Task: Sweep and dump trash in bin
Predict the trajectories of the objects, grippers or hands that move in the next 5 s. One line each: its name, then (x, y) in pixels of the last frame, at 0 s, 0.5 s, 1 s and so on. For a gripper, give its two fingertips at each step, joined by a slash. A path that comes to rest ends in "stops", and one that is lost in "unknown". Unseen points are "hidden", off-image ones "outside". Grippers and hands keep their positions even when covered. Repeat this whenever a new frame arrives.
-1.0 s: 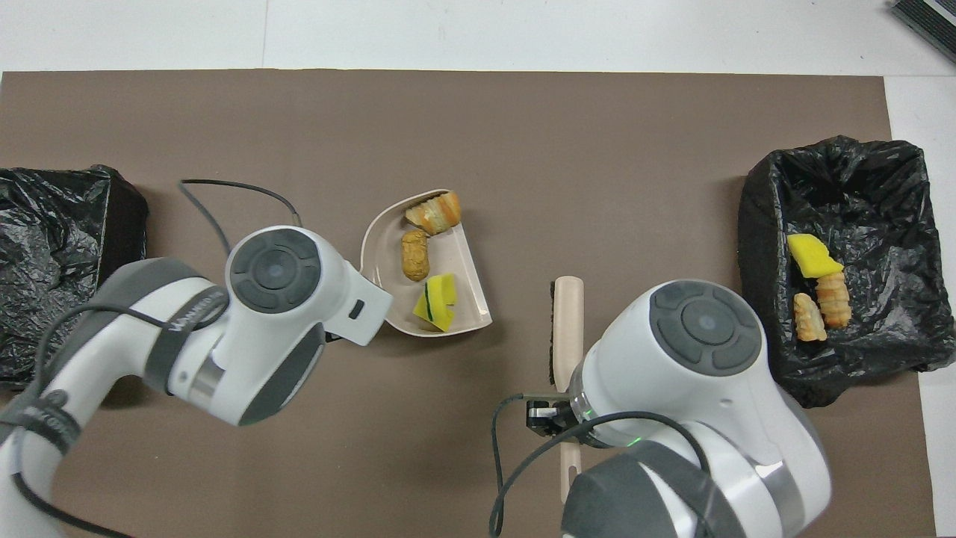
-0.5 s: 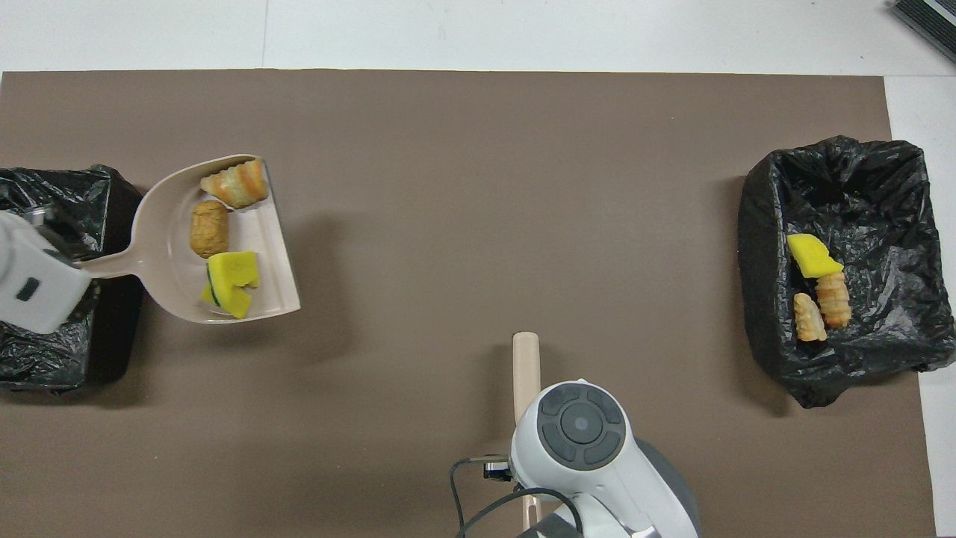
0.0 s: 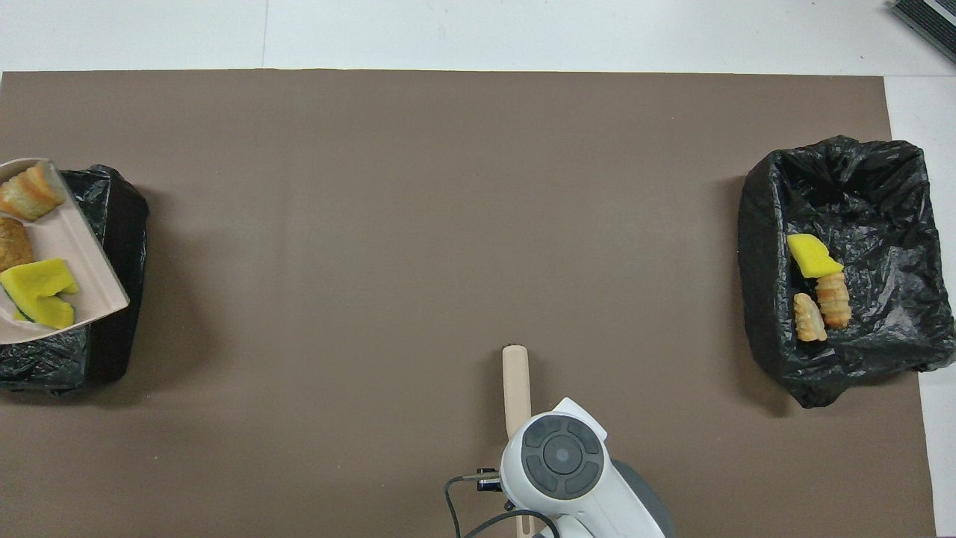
beige dustpan: (36, 253) (18, 256) hidden hidden hidden (26, 250) (163, 201) (371, 183) (424, 192) (452, 178) (493, 214)
striped croissant piece: (28, 191) (9, 203) (14, 230) (16, 243) (11, 242) (9, 241) hidden hidden (9, 241) stops
golden bread roll: (10, 245) (2, 260) (11, 281) (15, 289) (17, 279) (18, 273) hidden hidden (18, 273) stops
yellow-green sponge: (40, 291) (23, 304) (35, 327) (43, 339) (51, 337) (55, 336) (55, 336) hidden (55, 336) stops
robot's left gripper: outside outside outside outside outside outside (175, 276)/(153, 263) (364, 272)/(342, 266) (447, 261)/(426, 260) (469, 250)/(448, 252) (507, 282)/(488, 283)
robot's right gripper: (531, 482)/(515, 482) (533, 471)/(499, 471) (560, 388)/(499, 385) (638, 293)/(570, 281) (739, 268)/(663, 243) (879, 274)/(793, 242) outside/(906, 266) outside/(877, 246) outside/(876, 255) stops

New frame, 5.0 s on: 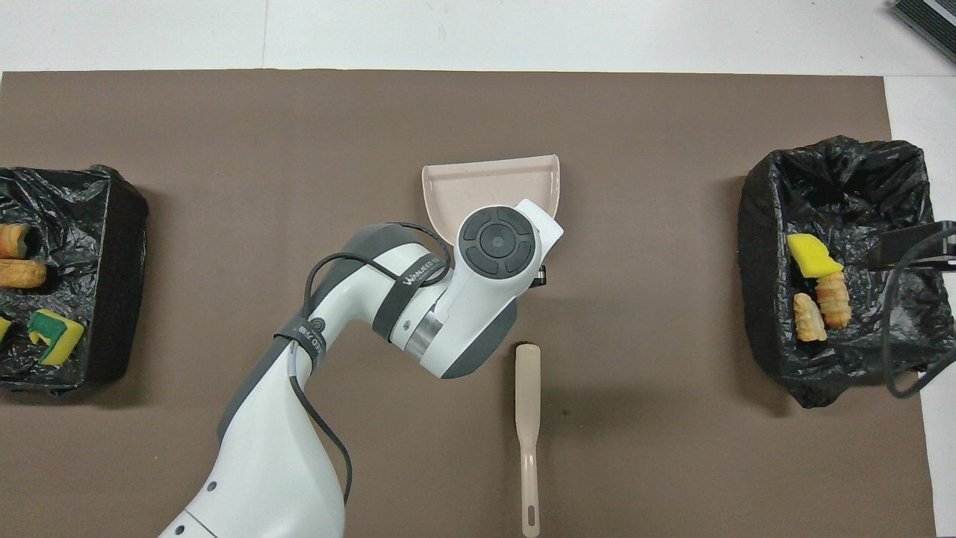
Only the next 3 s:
robot's left gripper: (507, 283)/(489, 284) (514, 281)/(480, 283) (468, 250)/(403, 252) (241, 238)/(153, 231) (95, 267)/outside (76, 260)/outside (77, 271)/outside

